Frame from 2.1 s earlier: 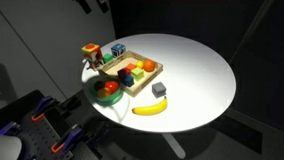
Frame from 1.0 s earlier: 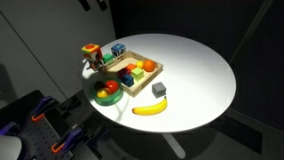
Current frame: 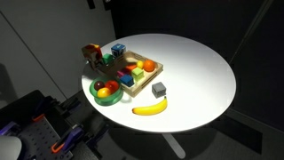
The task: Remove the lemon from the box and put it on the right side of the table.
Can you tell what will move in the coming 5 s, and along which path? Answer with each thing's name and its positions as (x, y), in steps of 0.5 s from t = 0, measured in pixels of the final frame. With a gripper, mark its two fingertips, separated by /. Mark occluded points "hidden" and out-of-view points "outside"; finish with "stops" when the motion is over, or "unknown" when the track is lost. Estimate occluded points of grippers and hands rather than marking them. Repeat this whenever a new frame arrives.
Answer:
gripper: (108, 11)/(94, 10) (118, 19)/(104, 16) (126, 22)/(112, 18) (126, 22)/(112, 18) (129, 33)/(116, 28) (135, 40)/(122, 36) (139, 50)/(127, 45) (143, 60)/(131, 55) (146, 66)/(135, 60) stops

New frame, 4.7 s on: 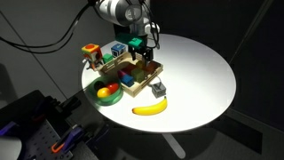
gripper: (146, 66)/(134, 61) (146, 65)/(134, 59) (148, 65)/(136, 60) (149, 67)/(138, 62) (150, 69)/(139, 64) (150, 70)/(139, 65) (150, 71)/(139, 66) (150, 72)/(139, 66) (149, 72)/(138, 67) (149, 73)/(138, 68) (147, 75)/(137, 70)

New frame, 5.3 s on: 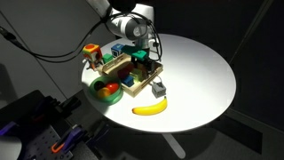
gripper: (147, 75)/(136, 70) (146, 75)/(135, 70) (144, 75)/(133, 70) (141, 74)/(130, 69) (140, 75)/(129, 70) (140, 75)/(129, 71) (140, 75)/(129, 71) (140, 73)/(128, 68) (139, 70)/(128, 66) (141, 67)/(130, 63) (144, 66)/(132, 61)

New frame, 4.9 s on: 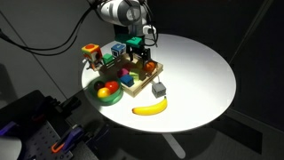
gripper: (144, 66)/(132, 61) (142, 66)/(131, 61) (138, 66)/(129, 60) (138, 66)/(130, 59) (139, 66)/(131, 59) (139, 66)/(131, 59) (140, 66)/(133, 59) (141, 66)/(134, 59) (141, 67)/(135, 61) (140, 67)/(136, 62) (140, 65)/(135, 61)

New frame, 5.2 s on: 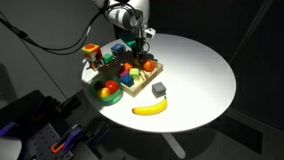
yellow lemon: (138, 62) (141, 59) (147, 59) (154, 62) (158, 66) (161, 71) (163, 75) (168, 77) (172, 80) (174, 80) (169, 79)
gripper: (140, 63)/(135, 59) (141, 61)/(137, 56) (149, 61)/(144, 56) (156, 65)/(151, 60) (162, 69)/(157, 63) (165, 74)/(160, 69) (166, 77)/(161, 72) (167, 77)/(160, 69) (167, 74)/(159, 66) (163, 68)/(155, 60) (155, 67)/(146, 60)

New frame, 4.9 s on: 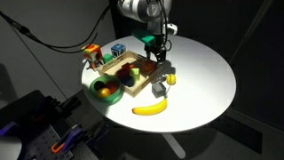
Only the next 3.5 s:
gripper: (157, 67)/(148, 60) (148, 68)/(138, 60) (139, 68)/(129, 61) (130, 67)/(120, 60) (123, 63)/(112, 56) (116, 58)/(105, 51) (110, 52)/(99, 45) (107, 48)/(96, 42)

